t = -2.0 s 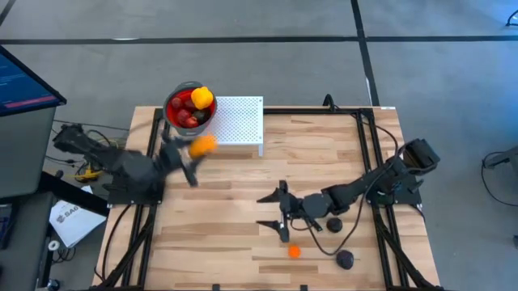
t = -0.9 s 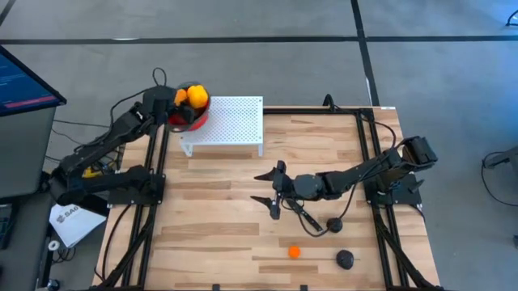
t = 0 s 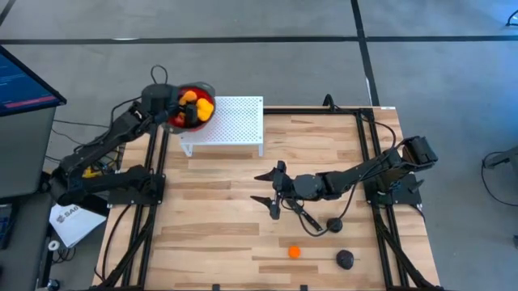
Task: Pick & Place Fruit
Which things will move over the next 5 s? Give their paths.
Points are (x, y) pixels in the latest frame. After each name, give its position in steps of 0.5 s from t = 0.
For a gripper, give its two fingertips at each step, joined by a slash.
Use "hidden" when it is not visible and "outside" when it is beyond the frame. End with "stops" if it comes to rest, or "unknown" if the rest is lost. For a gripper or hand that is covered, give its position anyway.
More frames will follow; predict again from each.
dark round avocado: (334, 225) (334, 225) (334, 225) (334, 225) (335, 223) (335, 222) (335, 221) (329, 217) (303, 212) (282, 207) (273, 203)
robot's left gripper: (183, 96)/(196, 101) (186, 94)/(199, 100) (183, 93)/(195, 101) (217, 140)/(218, 156) (242, 206)/(237, 225) (256, 210)/(251, 229) (255, 211)/(251, 230) (255, 211)/(251, 230) (255, 211)/(251, 230) (249, 226)/(242, 246) (252, 225)/(252, 234)
robot's right gripper: (251, 196)/(254, 179) (251, 196)/(254, 179) (251, 196)/(255, 179) (264, 204)/(268, 185) (318, 232)/(322, 215) (333, 235)/(339, 219) (330, 228)/(338, 214) (320, 215)/(326, 206) (294, 199)/(302, 190) (272, 219)/(267, 204) (266, 214)/(259, 198)

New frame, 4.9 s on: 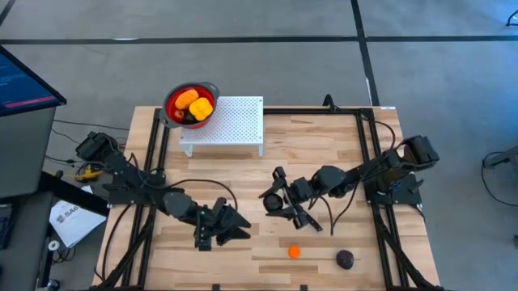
dark round avocado: (273, 203) (273, 203) (273, 201) (272, 200) (271, 193) (257, 190) (238, 190) (199, 171) (180, 128) (176, 108) (178, 110)
robot's left gripper: (251, 228)/(250, 238) (271, 211)/(272, 217) (276, 203)/(279, 208) (276, 199)/(278, 204) (276, 194)/(278, 202) (270, 187)/(272, 198) (246, 182)/(250, 197) (200, 167)/(204, 179) (178, 121)/(186, 133) (165, 97)/(177, 104) (172, 101)/(183, 108)
robot's right gripper: (266, 214)/(259, 198) (266, 213)/(260, 197) (265, 212)/(259, 196) (265, 212)/(259, 196) (264, 222)/(256, 203) (275, 232)/(270, 214) (273, 232)/(270, 214) (267, 221)/(265, 203) stops

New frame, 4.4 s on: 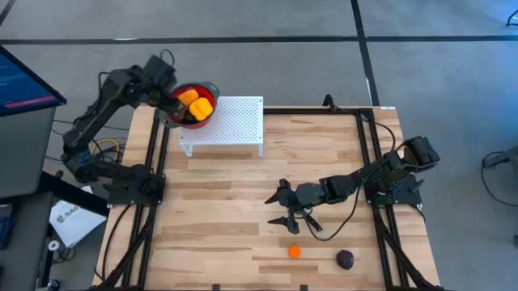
dark round avocado: (176, 107) (178, 110) (180, 112) (182, 114) stops
small round orange: (294, 251) (294, 251) (294, 251) (294, 251) (294, 251) (292, 249) (284, 238) (260, 216) (246, 196) (244, 191) (244, 191)
robot's left gripper: (163, 96)/(175, 105) (170, 100)/(182, 107) (178, 102)/(189, 110) (176, 101)/(187, 109) (191, 122)/(193, 133) (226, 180)/(222, 192) (248, 208)/(244, 219) (256, 228)/(249, 244) (254, 206)/(252, 225) (241, 187)/(246, 203) (241, 182)/(247, 195)
robot's right gripper: (267, 222)/(265, 204) (266, 222)/(264, 204) (266, 222)/(264, 204) (266, 222)/(264, 203) (282, 243)/(277, 223) (295, 257)/(289, 241) (287, 246)/(285, 240) (258, 224)/(255, 212) (258, 224)/(256, 216) (254, 223)/(252, 218) (250, 223)/(249, 217)

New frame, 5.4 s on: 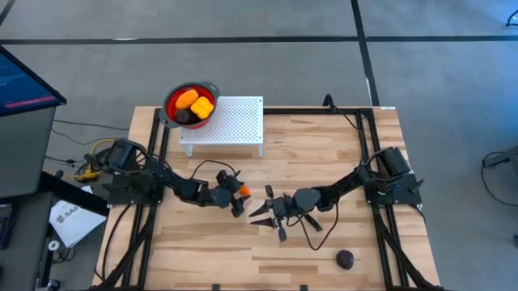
small round orange: (244, 191) (243, 192) (228, 178) (195, 146) (158, 108) (174, 114) (175, 108) stops
robot's left gripper: (245, 184)/(251, 196) (246, 188)/(249, 193) (244, 189)/(245, 197) (175, 116)/(183, 121) (155, 102)/(163, 105) (200, 125)/(205, 131) (176, 100)/(182, 104) (175, 98)/(181, 101) (171, 97)/(182, 102) (184, 110)/(192, 118) (221, 164)/(219, 175)
robot's right gripper: (250, 223)/(249, 217) (250, 223)/(249, 217) (250, 223)/(249, 217) (250, 222)/(249, 216) (250, 220)/(248, 215) (248, 219)/(247, 214) (248, 219)/(247, 213) (248, 220)/(247, 214) (248, 220)/(247, 214) (263, 221)/(263, 216) (316, 249)/(316, 249)

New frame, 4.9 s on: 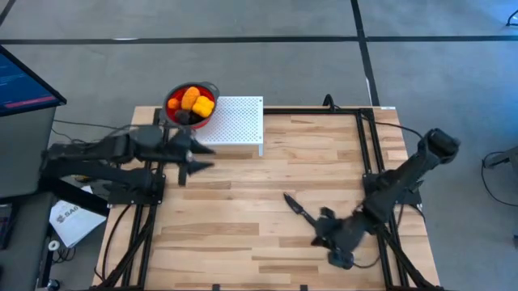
dark round avocado: (345, 259) (344, 258) (344, 256) (343, 255) (325, 252) (261, 208) (239, 206) (240, 207) (241, 207) (245, 206) (248, 208)
robot's left gripper: (215, 151)/(214, 162) (236, 193)/(233, 204) (243, 196)/(242, 206) (243, 196)/(242, 205) (244, 191)/(243, 200) (238, 214)/(235, 224) (222, 213)/(222, 223) (219, 208)/(219, 218) (218, 207)/(218, 221) (224, 200)/(225, 218) (241, 196)/(236, 216)
robot's right gripper: (311, 244)/(310, 243) (329, 262)/(330, 253) (349, 263)/(351, 243) (343, 273)/(344, 254) (323, 267)/(323, 254) (257, 220)/(255, 206) (234, 212)/(232, 201) (234, 213)/(232, 202) (235, 214)/(232, 200) (242, 210)/(240, 192) (273, 231)/(274, 212)

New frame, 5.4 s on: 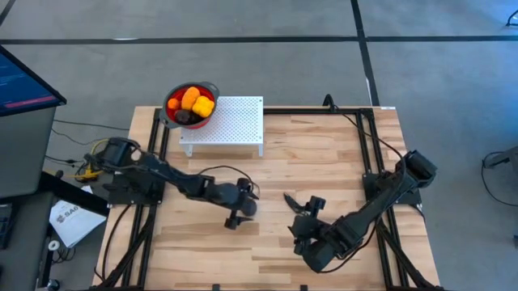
dark round avocado: (248, 208) (248, 206) (249, 204) (193, 138) (158, 106) (171, 105) (172, 102) (171, 106) stops
robot's left gripper: (258, 201)/(253, 220) (254, 197)/(250, 214) (253, 196)/(251, 212) (193, 130)/(205, 145) (152, 100)/(170, 106) (165, 100)/(180, 105) (167, 97)/(182, 102) (167, 98)/(185, 104) (168, 94)/(185, 102) (185, 100)/(197, 111) (214, 148)/(215, 161)
robot's right gripper: (288, 224)/(295, 207) (287, 222)/(294, 204) (284, 220)/(291, 202) (271, 219)/(278, 201) (270, 218)/(276, 200) (268, 217)/(275, 199) (268, 217)/(274, 199) (267, 217)/(274, 199) (267, 217)/(274, 199) (266, 213)/(273, 195) (269, 212)/(274, 195)

